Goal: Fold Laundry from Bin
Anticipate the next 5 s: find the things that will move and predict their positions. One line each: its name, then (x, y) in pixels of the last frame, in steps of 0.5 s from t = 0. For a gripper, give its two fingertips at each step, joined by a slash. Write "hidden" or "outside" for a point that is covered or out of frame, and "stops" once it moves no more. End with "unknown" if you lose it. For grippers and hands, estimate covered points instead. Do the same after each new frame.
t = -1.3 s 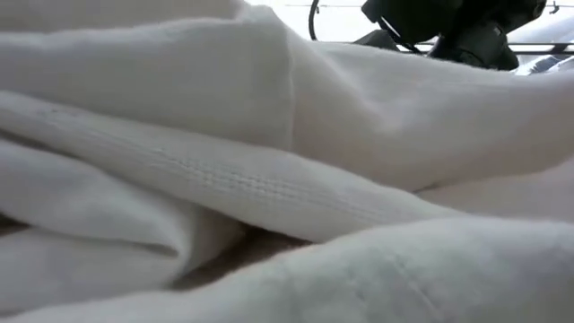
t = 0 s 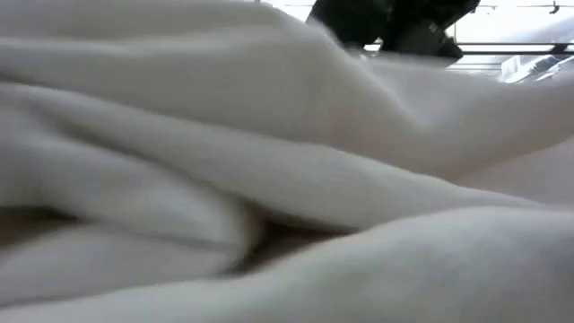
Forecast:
white cloth: (269, 179) (212, 185) (154, 190) (97, 195) stops
yellow cloth: hidden hidden hidden (541, 209) (541, 209) (541, 209) (538, 210) (531, 214) (526, 220) stops
robot's left gripper: (218, 118)/(219, 55) (80, 274)/(80, 247) (51, 218)/(58, 210) (13, 163)/(17, 151) (103, 179)/(111, 160) (99, 184)/(106, 167) stops
robot's right gripper: (312, 185)/(333, 207) (313, 149)/(331, 168) (379, 130)/(394, 148) (447, 115)/(462, 138) outside outside outside (550, 121)/(547, 142) (368, 14)/(368, 15) outside outside

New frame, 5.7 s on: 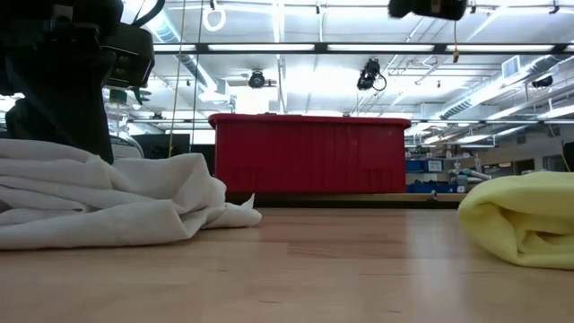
robot's right gripper: (397, 10)/(397, 12) (373, 30)/(373, 31) (354, 14)/(354, 16) outside outside outside outside outside outside (466, 20)/(463, 23) (466, 63)/(463, 65)

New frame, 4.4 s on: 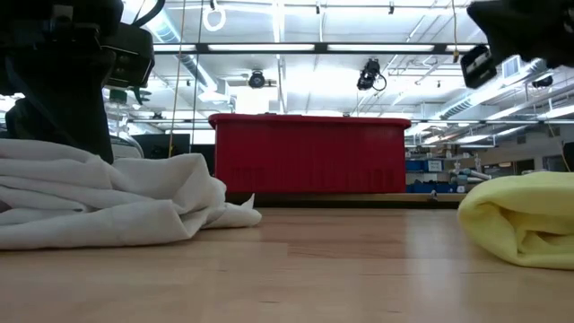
robot's right gripper: (464, 9)/(461, 12) (472, 65)/(469, 68) (463, 65)/(460, 67) stops

